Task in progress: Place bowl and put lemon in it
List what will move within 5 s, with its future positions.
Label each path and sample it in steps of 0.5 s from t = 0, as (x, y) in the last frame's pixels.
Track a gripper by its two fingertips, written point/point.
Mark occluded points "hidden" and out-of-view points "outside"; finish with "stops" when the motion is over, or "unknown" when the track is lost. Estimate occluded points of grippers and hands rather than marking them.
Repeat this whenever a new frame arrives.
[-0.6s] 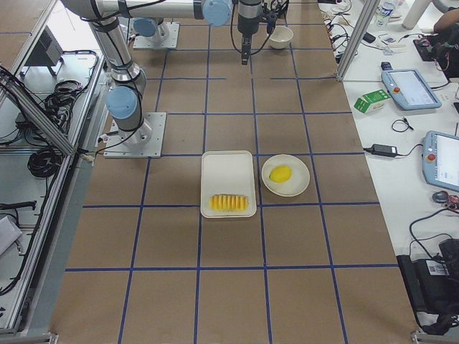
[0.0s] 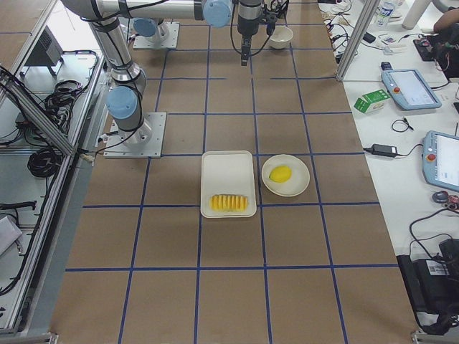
white bowl: (280, 37) (280, 37) (280, 37) (280, 37) (280, 37) (279, 36) (278, 35) (276, 36) (267, 52) (261, 61) (258, 66)
yellow lemon: (280, 174) (280, 174) (280, 174) (280, 174) (280, 174) (280, 174) (280, 174) (280, 174) (280, 173) (278, 155) (276, 130)
right gripper (near arm): (244, 66)/(244, 61) (251, 85)/(251, 78) (258, 104)/(258, 97) (272, 136)/(272, 127) (284, 164)/(283, 153) (284, 170)/(283, 159) (284, 176)/(283, 165) (284, 181)/(283, 170) (284, 179)/(282, 168) (281, 161)/(280, 150) (277, 136)/(277, 126)
left gripper (far arm): outside outside (273, 22)/(273, 18) (275, 30)/(275, 26) (277, 37)/(277, 32) (276, 35)/(276, 30) (276, 32)/(276, 28) (274, 32)/(274, 28) (266, 47)/(266, 44) (260, 56)/(260, 52) (256, 62)/(256, 59)

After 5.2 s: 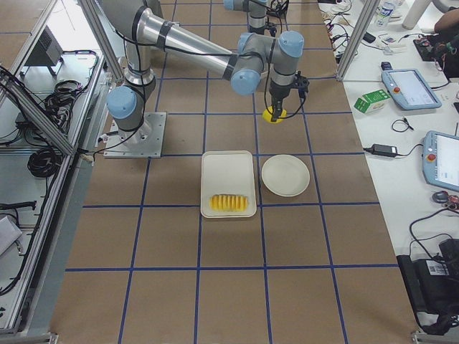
yellow lemon: (274, 115) (270, 95) (267, 79) (264, 66) (261, 62) (257, 61) (257, 64) (255, 68) stops
right gripper (near arm): (275, 120)/(275, 110) (270, 101)/(270, 92) (266, 86)/(266, 76) (263, 73)/(263, 63) (260, 68)/(260, 59) (257, 67)/(257, 58) stops
left gripper (far arm): (255, 64)/(255, 60) (255, 62)/(255, 58) (255, 53)/(255, 48) (255, 40)/(255, 35) (255, 33)/(255, 28) (255, 29)/(255, 24) stops

